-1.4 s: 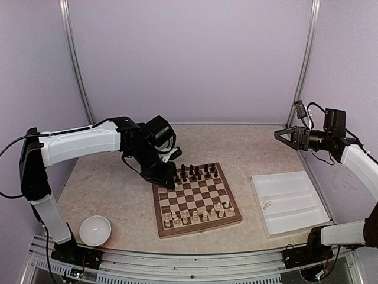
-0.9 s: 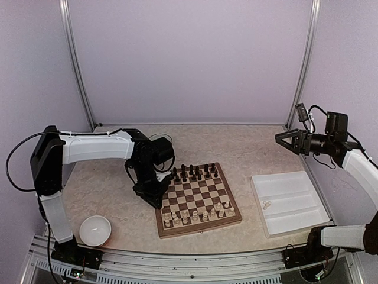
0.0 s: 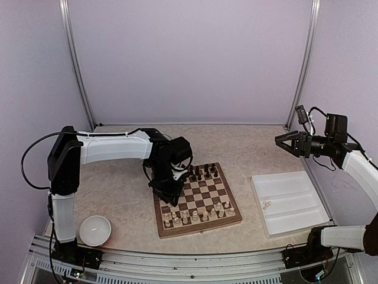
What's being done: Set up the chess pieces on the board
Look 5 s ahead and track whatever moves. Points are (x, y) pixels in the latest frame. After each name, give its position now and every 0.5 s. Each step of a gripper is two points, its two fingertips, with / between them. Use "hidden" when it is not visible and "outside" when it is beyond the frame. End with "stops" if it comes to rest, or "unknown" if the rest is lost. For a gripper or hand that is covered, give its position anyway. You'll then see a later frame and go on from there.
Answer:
white pawn: (170, 205) (172, 204) (174, 203) (175, 202) (192, 201) (194, 207) (192, 211) stops
robot's left gripper: (168, 203)/(176, 206) (167, 198)/(175, 203) (167, 199)/(172, 202) (168, 203)/(171, 204) (192, 196)/(194, 197) (192, 205)/(194, 207) (191, 210)/(193, 211) (191, 210)/(193, 211) (191, 209)/(195, 212) (191, 202)/(196, 205) (197, 143)/(206, 148)
robot's right gripper: (277, 142)/(276, 140) (277, 142)/(276, 140) (277, 143)/(276, 141) (278, 143)/(276, 141) (277, 144)/(276, 142) (278, 144)/(277, 141) (278, 144)/(277, 142) (278, 145)/(277, 142) (278, 145)/(277, 142) (279, 140)/(279, 136) (279, 173)/(281, 167)

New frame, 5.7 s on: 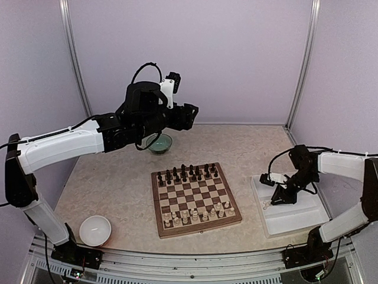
robot's left gripper: (176, 106)/(197, 109) (185, 118)/(204, 122) (194, 126)/(212, 130) (198, 130)/(216, 135) (199, 132)/(216, 137) (206, 135)/(222, 140) (228, 155)/(241, 160) (230, 159)/(243, 164) (231, 160)/(244, 165) (232, 161)/(245, 167) (232, 163)/(245, 168)
robot's right gripper: (272, 203)/(273, 200) (267, 205)/(267, 202) (265, 209)/(265, 205) (268, 209)/(268, 204) (262, 208)/(262, 201) (265, 207)/(265, 203) (268, 201)/(268, 197) (268, 203)/(269, 199) stops

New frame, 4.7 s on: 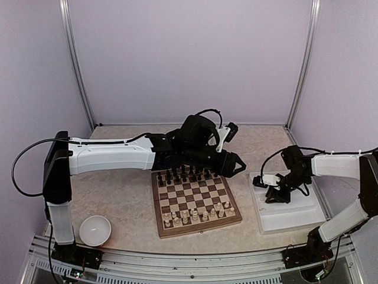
white pawn: (263, 199) (263, 198) (263, 197) (259, 178) (256, 168) (255, 168) (254, 169) (248, 171) (222, 178) (193, 196) (196, 207)
robot's left gripper: (232, 163)/(245, 168) (233, 163)/(246, 168) (233, 165)/(246, 170) (235, 167)/(247, 171) (242, 165)/(251, 166) (245, 173)/(252, 173) (249, 171)/(254, 171) (250, 172)/(252, 172) (217, 170)/(219, 171) (197, 190)/(199, 192) (201, 203)/(203, 205)
robot's right gripper: (267, 202)/(267, 196) (265, 202)/(266, 197) (265, 199)/(265, 196) (260, 171)/(260, 168) (257, 171)/(257, 168) (256, 172)/(256, 169) (254, 174)/(254, 170) (254, 177)/(253, 169) (266, 172)/(267, 166) stops

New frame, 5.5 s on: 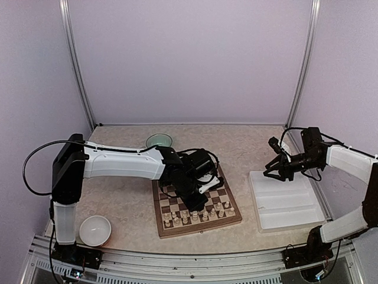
white pawn: (262, 208) (262, 208) (262, 208) (262, 208) (261, 206) (259, 203) (258, 200) (257, 198) (258, 196) (257, 194) (256, 192)
robot's left gripper: (200, 208)/(202, 210) (200, 208)/(203, 212) (200, 204)/(204, 209) (208, 177)/(213, 184) (216, 141)/(226, 149) (213, 138)/(223, 146) (212, 138)/(221, 145) (211, 141)/(221, 148) (211, 143)/(221, 150) (211, 144)/(221, 151) (210, 147)/(220, 154)
robot's right gripper: (265, 174)/(267, 168) (265, 174)/(267, 168) (266, 170)/(268, 164) (277, 139)/(289, 122) (275, 198)/(276, 189) (263, 210)/(261, 199) (255, 204)/(255, 199) (259, 203)/(260, 195) (258, 199)/(260, 194) (259, 199)/(261, 194) (255, 196)/(257, 192)

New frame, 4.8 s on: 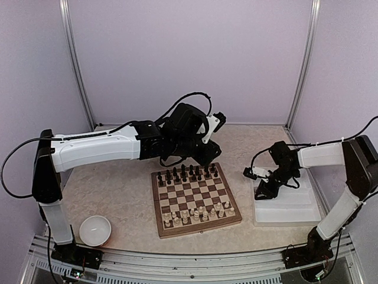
white pawn: (256, 194) (254, 185) (253, 175) (251, 168) (248, 168) (246, 169) (246, 169) (241, 170) hidden hidden (203, 204)
robot's left gripper: (210, 146)/(220, 153) (210, 147)/(220, 154) (216, 152)/(225, 158) (233, 153)/(240, 154) (239, 166)/(245, 165) (243, 166)/(247, 165) (244, 167)/(247, 166) (239, 166)/(240, 166) (220, 177)/(222, 179) (211, 188)/(213, 190) (210, 196)/(212, 199)
robot's right gripper: (256, 198)/(258, 193) (257, 193)/(259, 191) (260, 183)/(261, 180) (250, 173)/(250, 171) (249, 172)/(249, 169) (248, 172)/(248, 170) (248, 173)/(248, 171) (251, 178)/(251, 170) (262, 180)/(264, 173) stops

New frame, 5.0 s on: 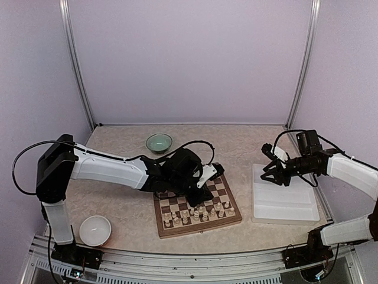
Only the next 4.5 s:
white pawn: (203, 204) (207, 205) (209, 207) stops
robot's left gripper: (210, 195)/(212, 198) (211, 198)/(213, 201) (209, 202)/(211, 205) (211, 201)/(213, 204) (211, 203)/(213, 206) (211, 204)/(212, 206) (211, 206)/(212, 208) (210, 204)/(212, 207) (209, 196)/(213, 201) (158, 132)/(171, 140)
robot's right gripper: (262, 177)/(265, 170) (262, 177)/(264, 171) (262, 178)/(264, 171) (262, 178)/(264, 171) (262, 178)/(264, 171) (261, 178)/(264, 171) (261, 178)/(264, 171) (261, 178)/(264, 171) (262, 175)/(264, 168) (273, 131)/(289, 118)

